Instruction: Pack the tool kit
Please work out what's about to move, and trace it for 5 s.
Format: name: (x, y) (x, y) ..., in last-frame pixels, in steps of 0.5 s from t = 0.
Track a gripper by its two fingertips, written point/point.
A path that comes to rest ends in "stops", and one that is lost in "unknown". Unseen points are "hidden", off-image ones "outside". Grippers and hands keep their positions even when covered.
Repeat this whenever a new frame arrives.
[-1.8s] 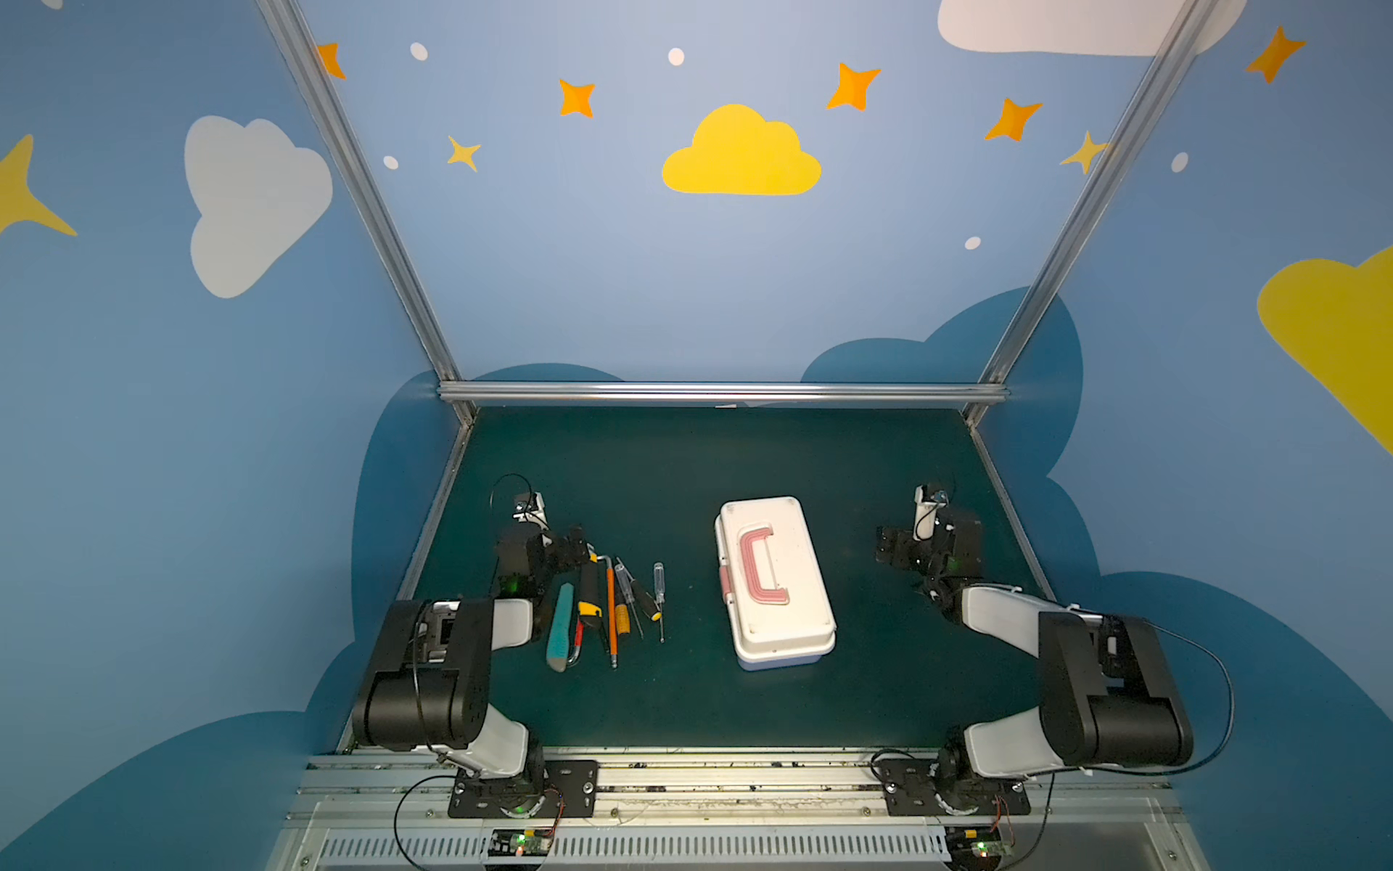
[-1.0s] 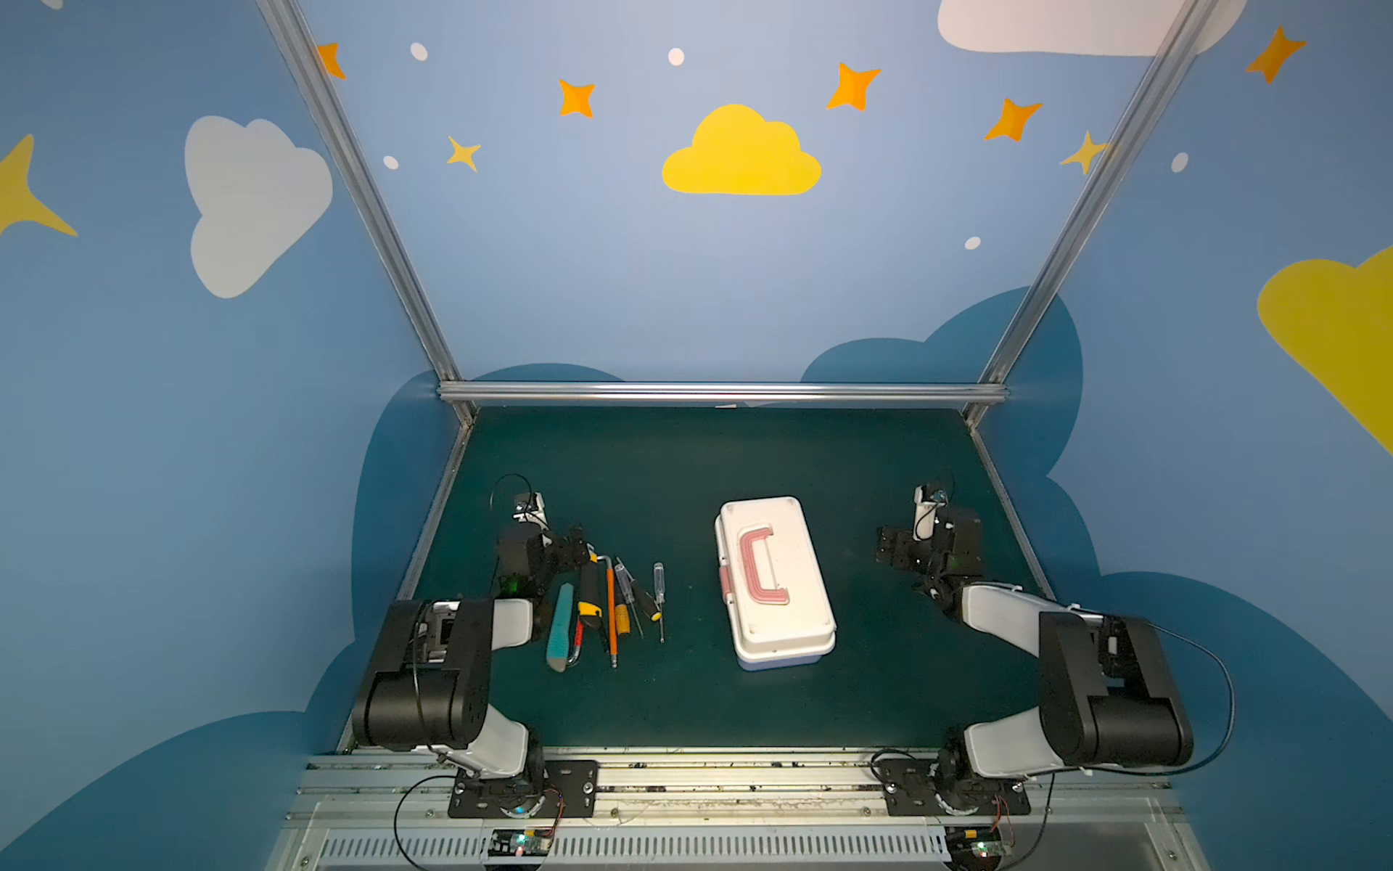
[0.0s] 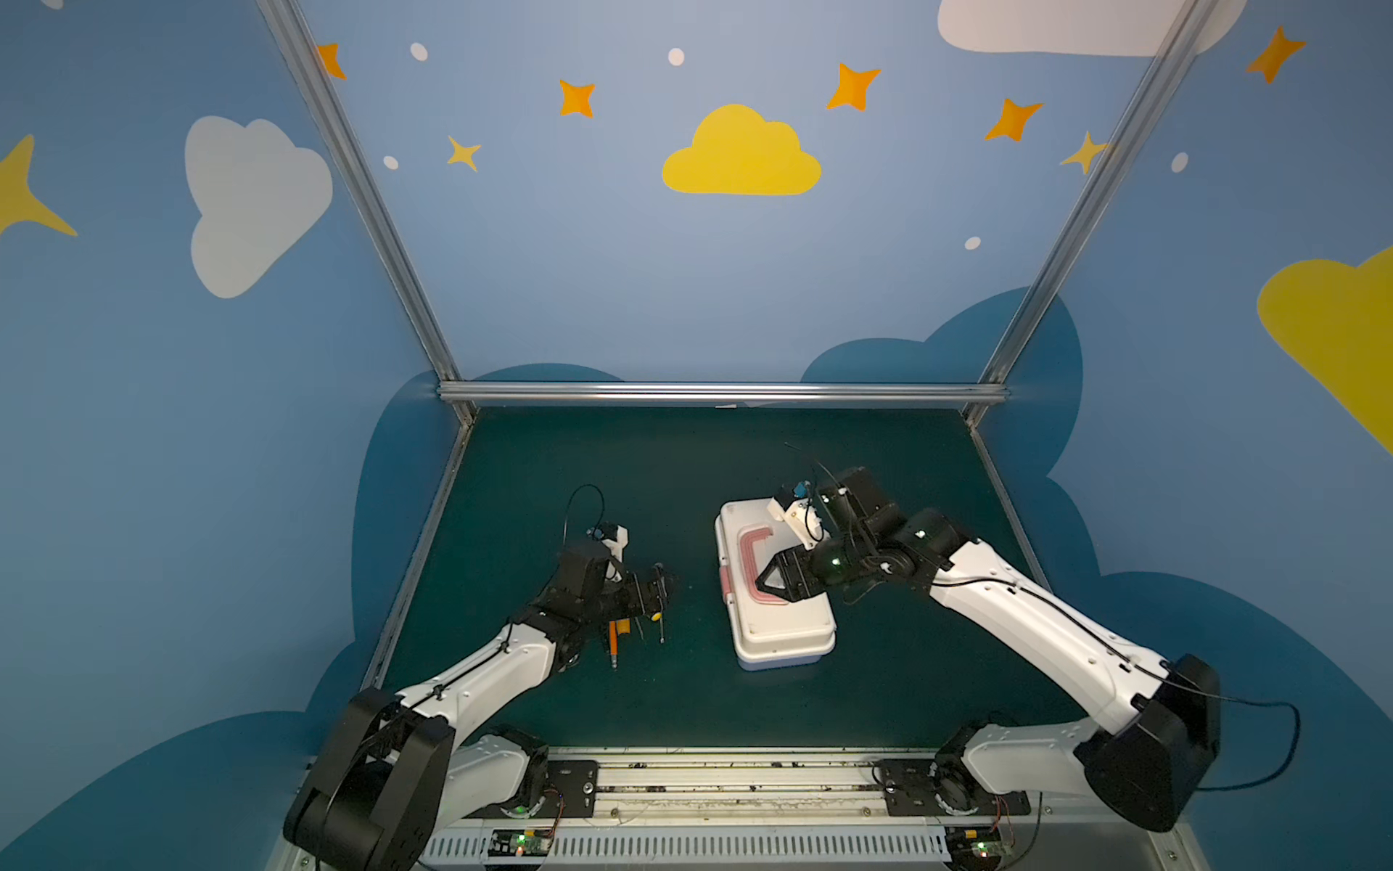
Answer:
left gripper: (673, 579)/(670, 601) (687, 572)/(687, 595) (700, 568)/(702, 591) (710, 566)/(712, 590) (716, 563)/(717, 585) stops
right gripper: (762, 590)/(757, 577) (743, 590)/(740, 576) (730, 588)/(727, 575) (720, 584)/(718, 575) (735, 576)/(733, 568) (744, 571)/(742, 562) (736, 572)/(734, 563) (730, 569)/(727, 560) (731, 558)/(730, 549) (750, 553)/(750, 543) (762, 558)/(758, 546)

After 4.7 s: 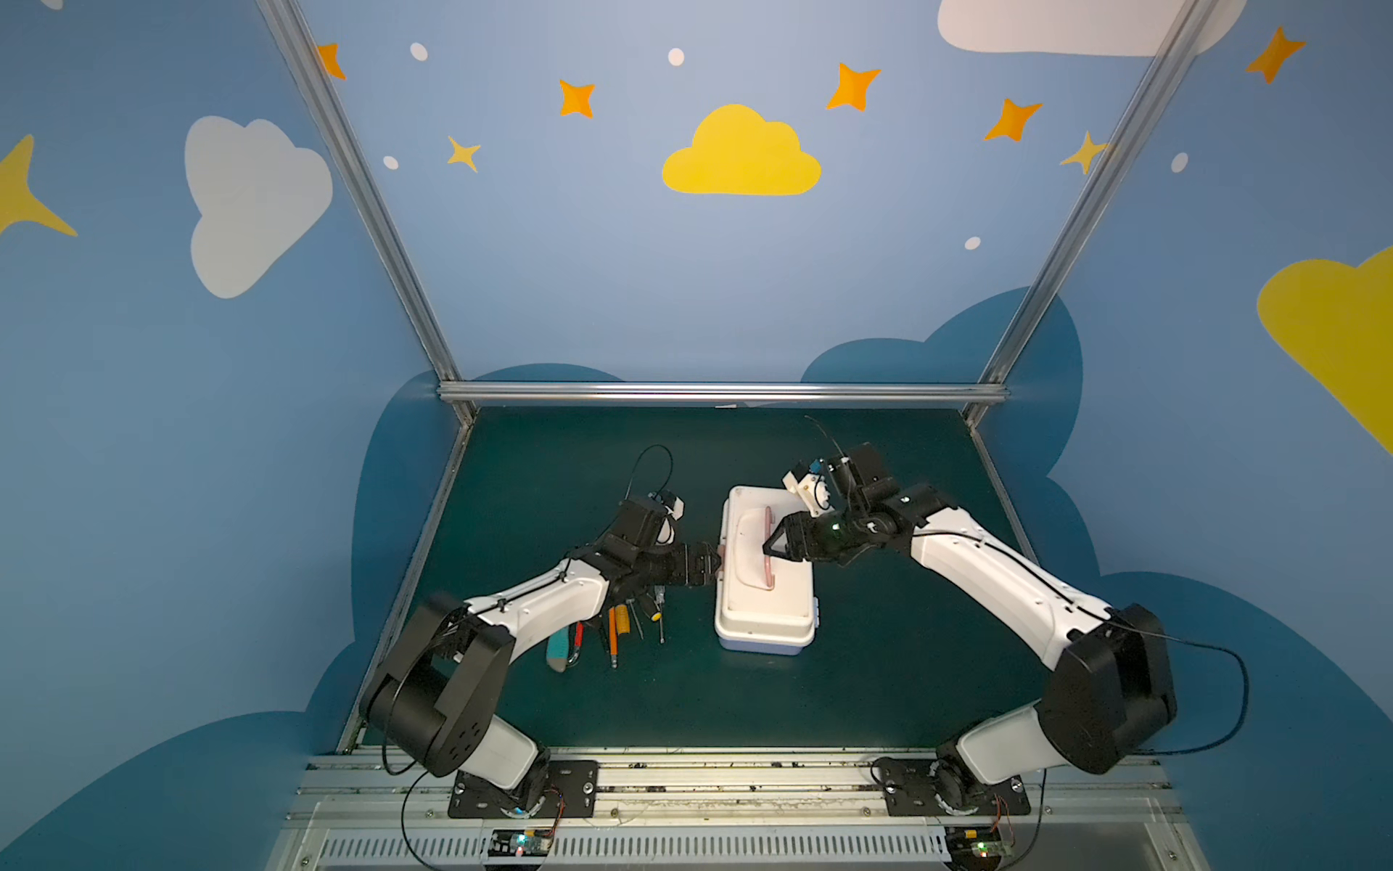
white and blue toolbox with pink handle: (766, 571) (766, 571) (766, 571) (752, 565) (735, 559) (747, 556) (762, 554) (771, 553) stops
left gripper: (723, 555)/(720, 577) (716, 564)/(714, 590) (697, 560)/(697, 584) (692, 554)/(692, 572) (689, 547)/(689, 560) (707, 534)/(707, 545) (741, 523)/(741, 533) (767, 518)/(767, 527) (775, 518)/(775, 527) (784, 518)/(784, 526) (793, 515)/(793, 524)
right gripper: (764, 555)/(764, 544) (760, 560)/(753, 547) (762, 560)/(753, 550) (754, 552)/(749, 544) (745, 543)/(744, 536) (768, 541)/(768, 535) (788, 542)/(788, 536) (797, 542)/(797, 536) (805, 545)/(805, 538) (816, 553)/(816, 544) (816, 553)/(816, 544)

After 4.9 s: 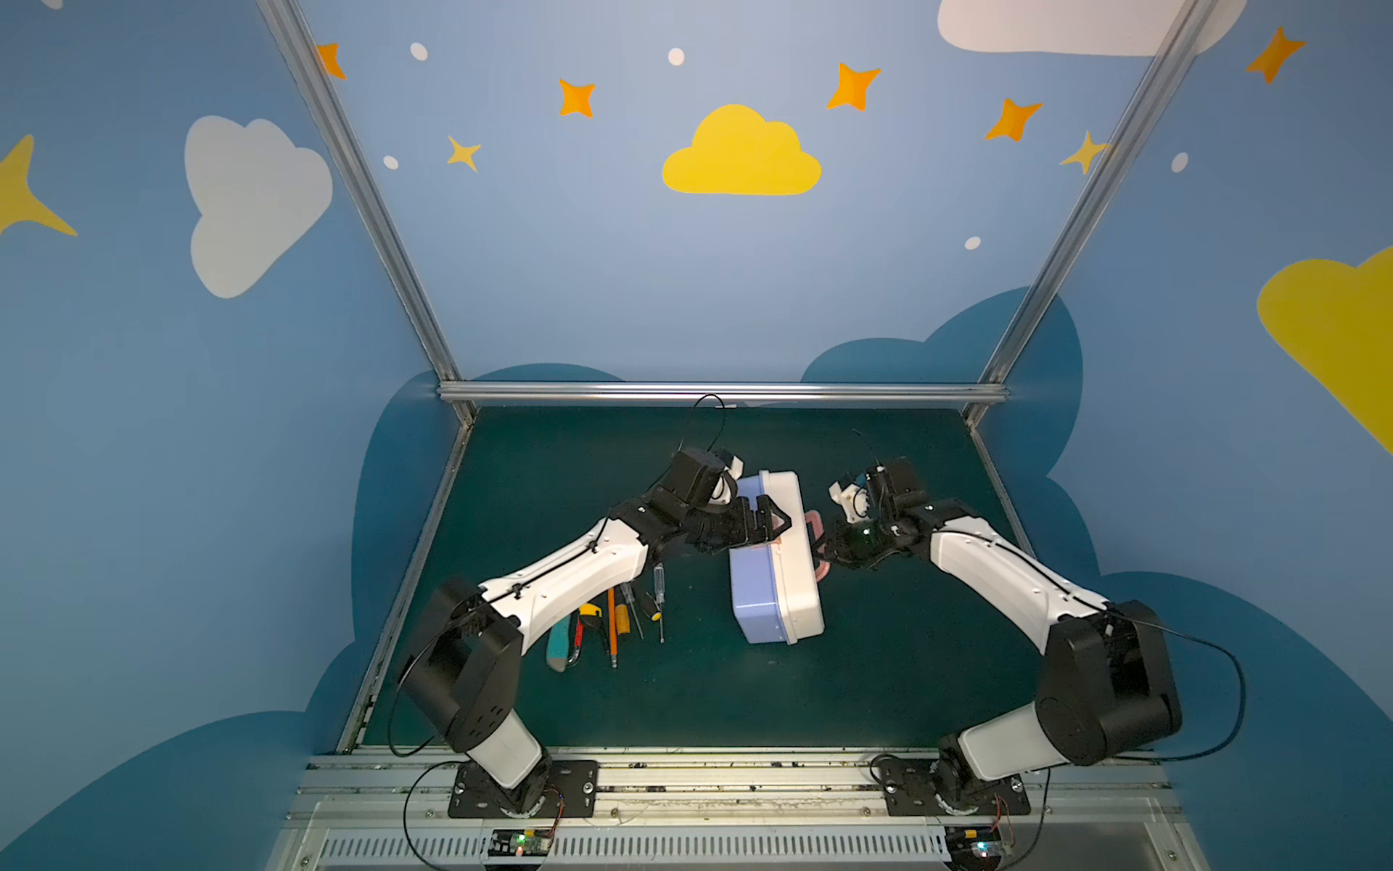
white and blue toolbox with pink handle: (775, 557) (776, 558) (772, 561) (773, 563) (772, 564) (768, 557) (773, 553) (773, 553) (775, 551) (788, 549) (805, 553)
left gripper: (790, 516)/(790, 525) (793, 514)/(793, 523) (783, 514)/(783, 523) (744, 514)/(744, 527) (718, 526)/(718, 545) (712, 540)/(712, 560) (712, 549)/(712, 562) (718, 560)/(718, 571) (719, 559)/(719, 570) stops
right gripper: (816, 553)/(816, 544) (815, 554)/(815, 545) (810, 555)/(810, 546) (800, 553)/(800, 544) (783, 548)/(783, 539) (784, 533)/(784, 527) (794, 533)/(794, 527) (792, 533)/(792, 525) (805, 530)/(805, 523) (857, 535)/(857, 527) (894, 549)/(892, 534)

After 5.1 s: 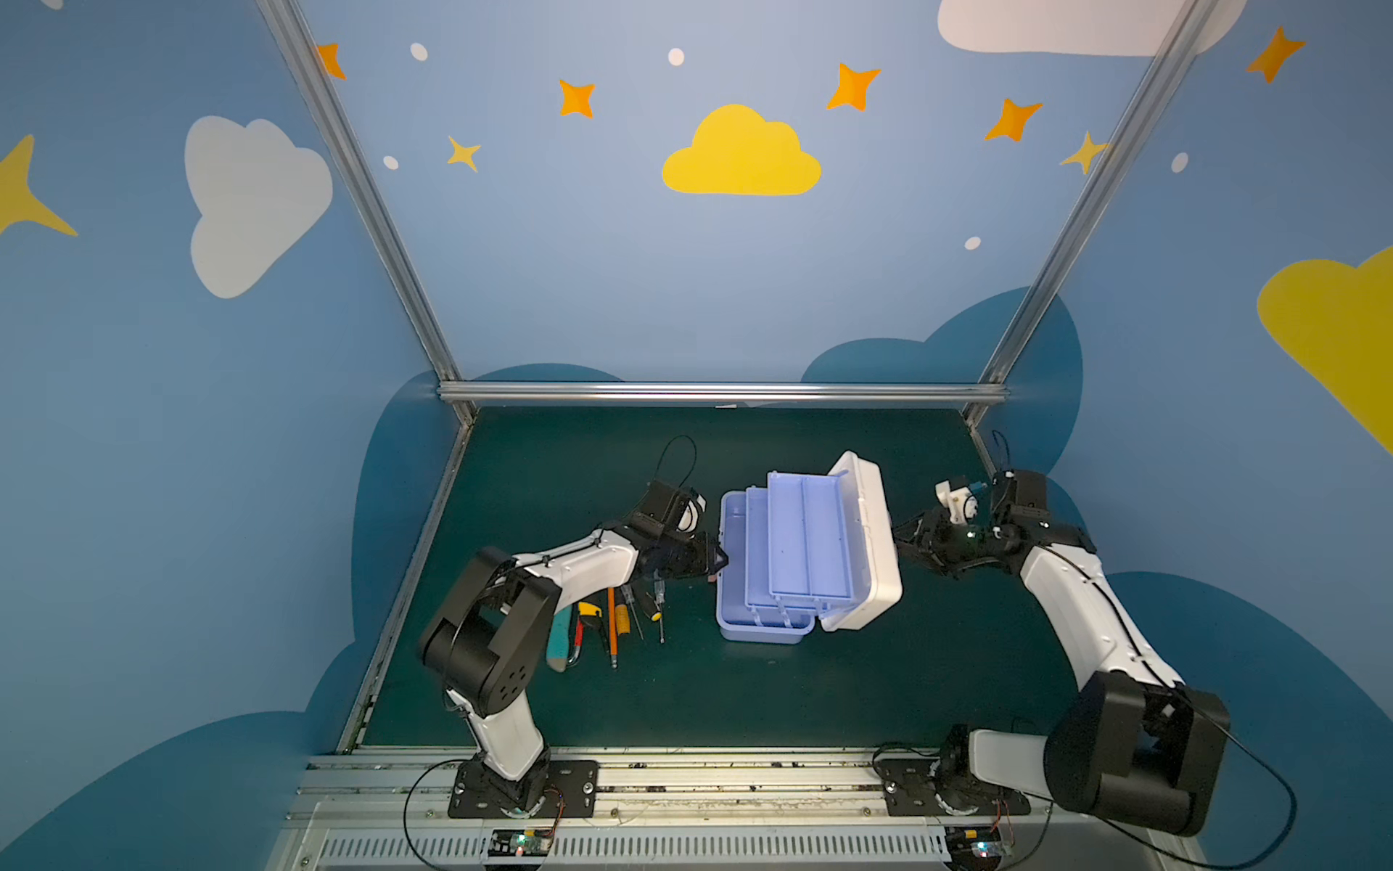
clear-handled screwdriver: (659, 597) (659, 597) (659, 597) (659, 597) (659, 597) (659, 597) (659, 597) (659, 597) (661, 594) (673, 574) (686, 553)
left gripper: (729, 555)/(729, 564) (731, 555)/(731, 564) (735, 565)/(733, 576) (742, 570)/(740, 579) (738, 568)/(736, 577) (723, 549)/(720, 560) (603, 557)/(596, 579) (577, 586)/(568, 608) (584, 592)/(575, 612) (590, 592)/(581, 611) (596, 592)/(587, 610)
right gripper: (899, 551)/(897, 536) (905, 535)/(903, 517) (867, 546)/(863, 532) (848, 522)/(843, 511) (829, 499)/(824, 490) (810, 488)/(803, 475) (670, 568)/(655, 553) (662, 592)/(644, 579) (659, 596)/(644, 585) (671, 572)/(659, 563) (684, 548)/(673, 541)

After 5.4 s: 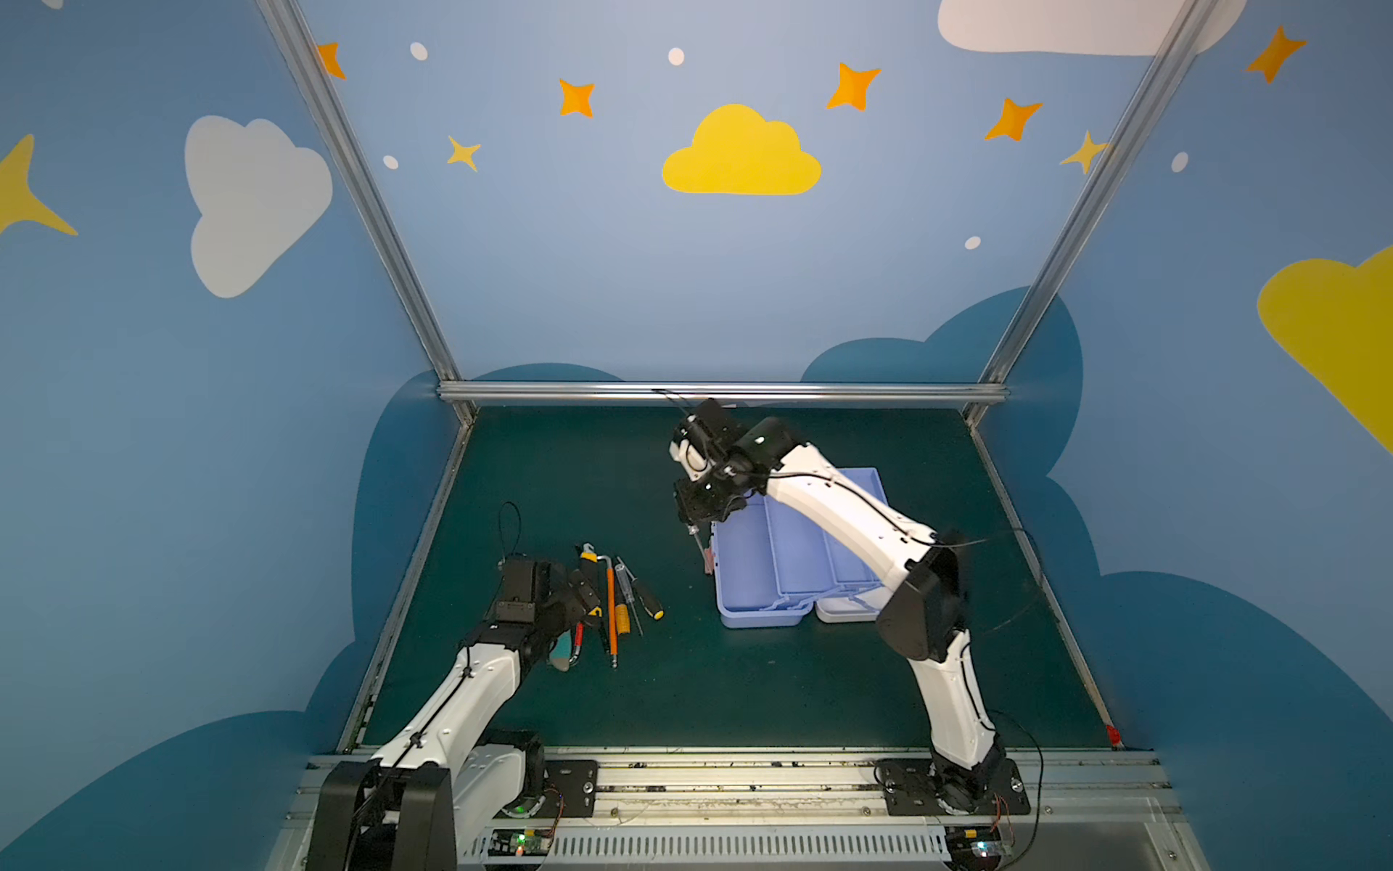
clear-handled screwdriver: (696, 536) (759, 537) (821, 538) stops
black and yellow screwdriver: (642, 592) (642, 592) (642, 592) (642, 592) (642, 592) (642, 592) (642, 592) (655, 582) (706, 546) (797, 532) (843, 530)
right gripper: (694, 527)/(686, 523) (759, 526)/(748, 522) (823, 525)/(810, 521) (801, 518)/(786, 510) (686, 582)/(669, 570) (659, 608)/(644, 596) (658, 607)/(644, 600) (664, 597)/(653, 594) (710, 568)/(699, 563) (802, 553)/(789, 550) (846, 549)/(831, 547)

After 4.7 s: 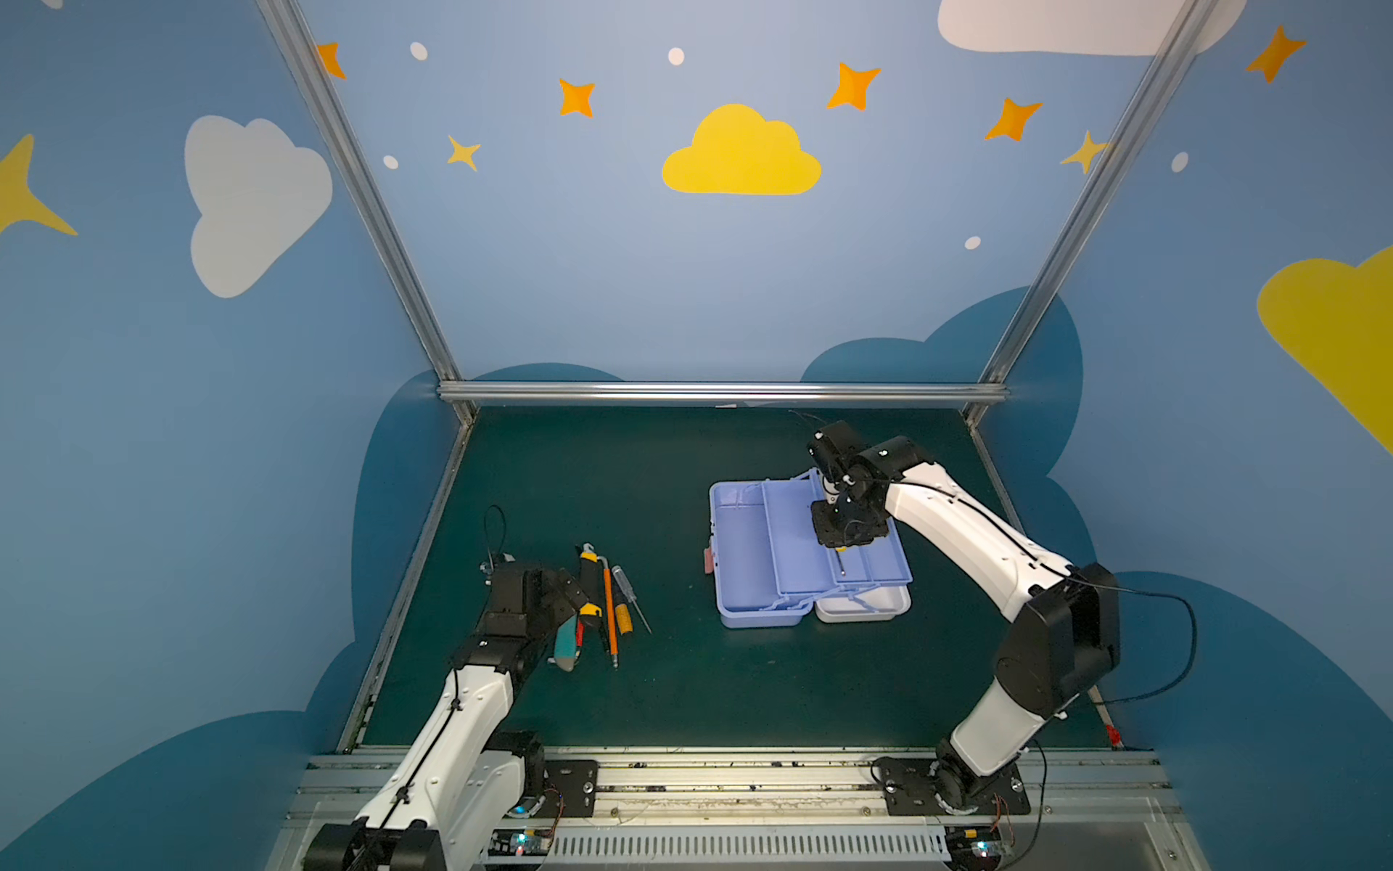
clear-handled screwdriver: (629, 597) (629, 597) (629, 597) (629, 597) (629, 597) (633, 594) (644, 586) (697, 549) (813, 511) (867, 522) (875, 533)
right gripper: (838, 547)/(825, 544) (851, 551)/(836, 549) (847, 536)/(825, 533) (715, 571)/(697, 562) (651, 591)/(634, 581) (639, 593)/(625, 587) (643, 589)/(632, 585) (695, 554)/(683, 552) (812, 513)/(799, 511) (867, 521)/(853, 518) (875, 527)/(860, 525)

